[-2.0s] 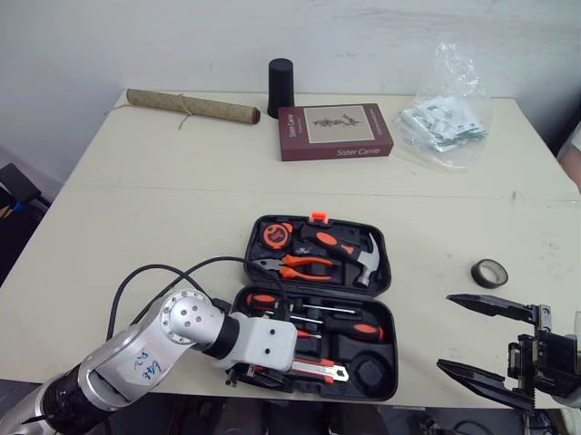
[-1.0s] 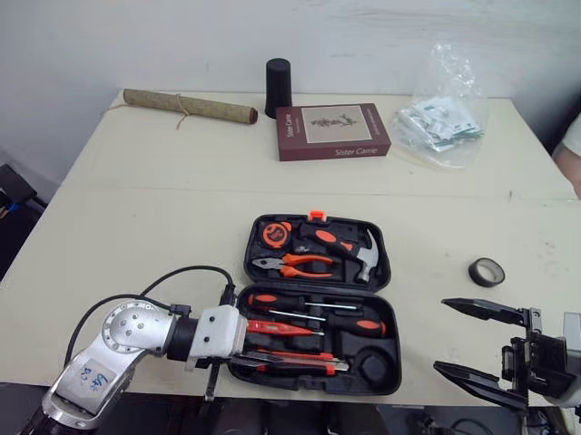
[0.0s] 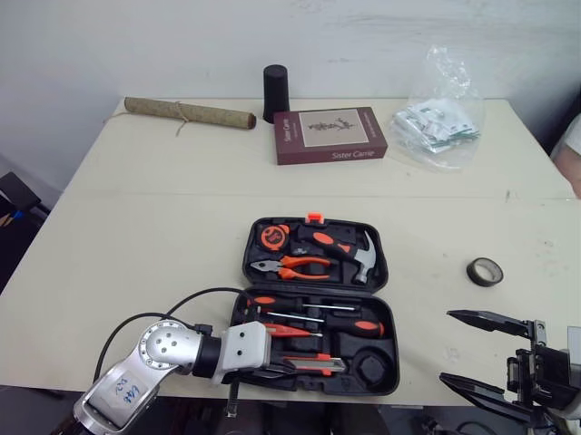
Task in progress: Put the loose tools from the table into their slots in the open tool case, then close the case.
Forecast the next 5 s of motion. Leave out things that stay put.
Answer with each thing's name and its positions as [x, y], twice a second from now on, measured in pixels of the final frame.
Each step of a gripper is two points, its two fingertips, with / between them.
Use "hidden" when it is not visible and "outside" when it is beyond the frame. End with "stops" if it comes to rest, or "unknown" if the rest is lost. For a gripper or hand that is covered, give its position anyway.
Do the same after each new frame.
black tape roll: [488, 273] [488, 273] [488, 273] [476, 265] [476, 265] [476, 265] [472, 258] [404, 313] [374, 358] [368, 361] [372, 363]
left gripper: [297, 367]/[294, 372] [292, 331]/[289, 337] [94, 292]/[126, 310] [151, 239]/[177, 275] [267, 256]/[274, 310] [291, 264]/[298, 324] [299, 260]/[307, 321] [294, 285]/[290, 354] [284, 315]/[278, 389] [277, 324]/[271, 398] [277, 320]/[272, 394]
right gripper: [447, 313]/[439, 376] [476, 296]/[458, 351] outside [543, 298]/[548, 313] [499, 272]/[487, 305] [483, 259]/[474, 286] [469, 255]/[465, 269] [405, 317]/[403, 332] [380, 362]/[380, 380] [374, 364]/[376, 381] [375, 363]/[377, 378]

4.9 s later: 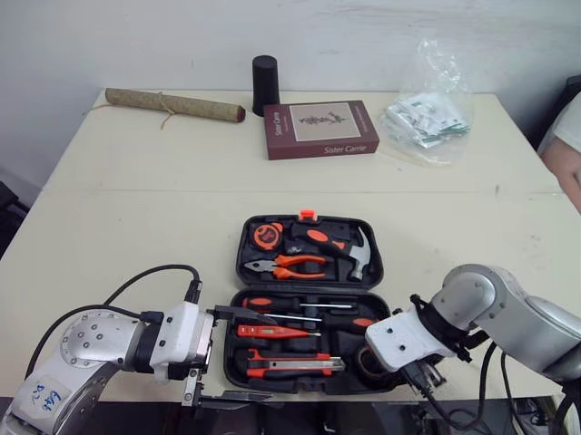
orange and black utility knife: [291, 365] [291, 365] [290, 365] [290, 364] [290, 364] [291, 363] [296, 333] [290, 317] [295, 318] [296, 314] [298, 309]
black tape roll: [371, 362] [373, 363] [369, 363] [368, 363] [368, 364] [370, 363] [370, 330] [363, 318] [369, 321] [369, 314] [369, 308]
black tool case with orange latch: [308, 304] [308, 304] [308, 304] [308, 304] [308, 304] [309, 304] [312, 277] [308, 266] [313, 266] [314, 262] [314, 257]
left gripper: [278, 322]/[272, 396] [271, 314]/[269, 387] [264, 311]/[262, 379] [255, 304]/[253, 356] [244, 295]/[242, 322] [243, 288]/[241, 294] [251, 265]/[249, 271] [244, 251]/[241, 257] [194, 214]/[223, 227] [220, 216]/[239, 226] [246, 219]/[254, 226]
right gripper: [377, 364]/[379, 381] [368, 360]/[372, 369] [355, 367]/[358, 373] [355, 350]/[358, 355] [365, 317]/[367, 321] [366, 289]/[368, 294] [366, 265]/[368, 271] [363, 256]/[365, 262] [386, 228]/[387, 232] [378, 224]/[379, 229] [371, 219]/[372, 225]

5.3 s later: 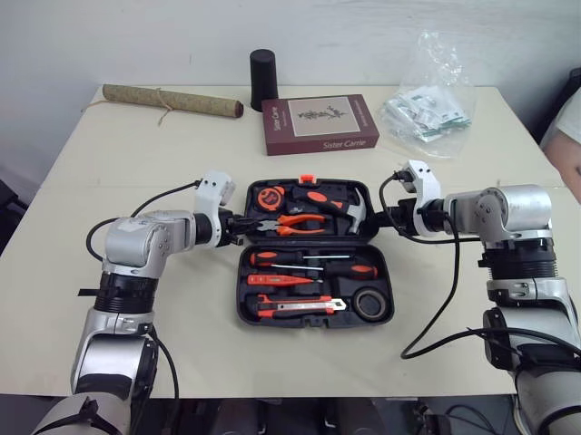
black tool case with orange latch: [314, 255] [318, 256] [329, 265] [332, 276] [334, 276] [335, 276] [333, 275] [334, 275] stops
left gripper: [261, 220]/[263, 226] [244, 228]/[247, 235] [219, 244]/[224, 256] [168, 250]/[183, 268] [241, 236]/[245, 247] [279, 233]/[277, 239] [264, 247]/[263, 251] [283, 255]/[282, 259] [325, 260]/[323, 264] [349, 263]/[347, 267] [346, 263]/[344, 267]
right gripper: [367, 217]/[368, 223] [383, 221]/[377, 226] [403, 232]/[397, 245] [449, 264]/[437, 283] [408, 299]/[403, 309] [384, 305]/[384, 310] [386, 268]/[386, 273] [383, 257]/[383, 262] [376, 263]/[376, 268] [377, 267]/[377, 271] [391, 268]/[390, 272]

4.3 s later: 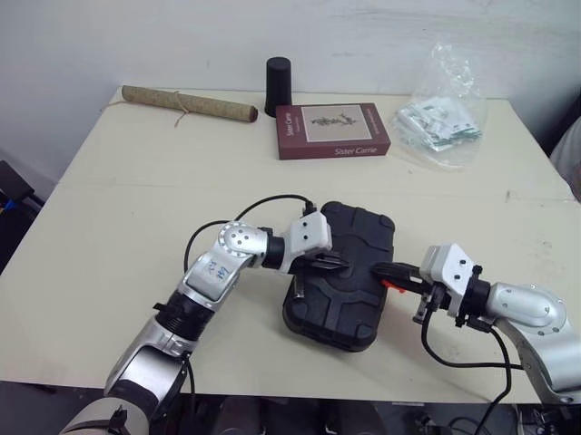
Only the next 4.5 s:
left gripper: [350, 263]/[348, 266] [347, 263]/[345, 267] [345, 264]/[343, 267] [344, 264]/[342, 268] [344, 265]/[342, 268] [341, 262]/[340, 266] [339, 264]/[337, 267] [334, 265]/[332, 268] [331, 264]/[330, 267] [252, 225]/[262, 263]
right gripper: [371, 266]/[371, 271] [385, 267]/[385, 271] [399, 268]/[399, 272] [400, 284]/[399, 288] [397, 304]/[396, 308] [378, 287]/[377, 293] [369, 264]/[369, 268] [397, 272]/[396, 275] [379, 282]/[379, 285] [431, 239]/[419, 282]

